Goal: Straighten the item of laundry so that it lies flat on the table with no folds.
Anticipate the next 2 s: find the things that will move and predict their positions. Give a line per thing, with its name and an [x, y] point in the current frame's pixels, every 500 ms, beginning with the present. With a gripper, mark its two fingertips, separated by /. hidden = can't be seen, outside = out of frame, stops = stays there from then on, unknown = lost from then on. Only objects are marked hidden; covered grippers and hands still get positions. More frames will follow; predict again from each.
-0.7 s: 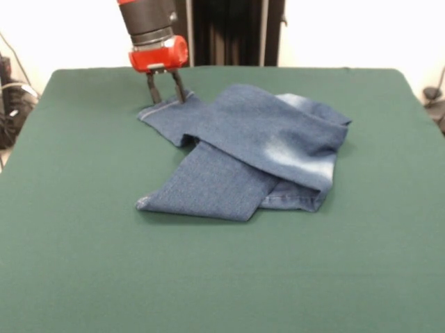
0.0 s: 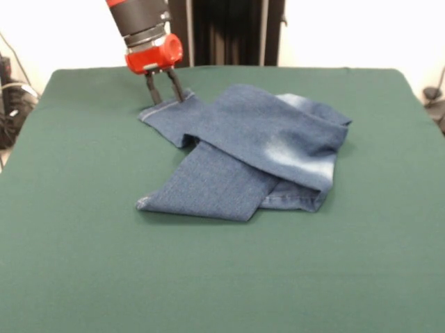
blue denim jeans: [248, 153] [248, 153] [249, 153] [255, 155] [264, 159]
gripper: [181, 100]/[165, 103] [184, 101]/[168, 104] [185, 101]/[169, 105] [208, 115]/[208, 115] [245, 110]/[245, 110]

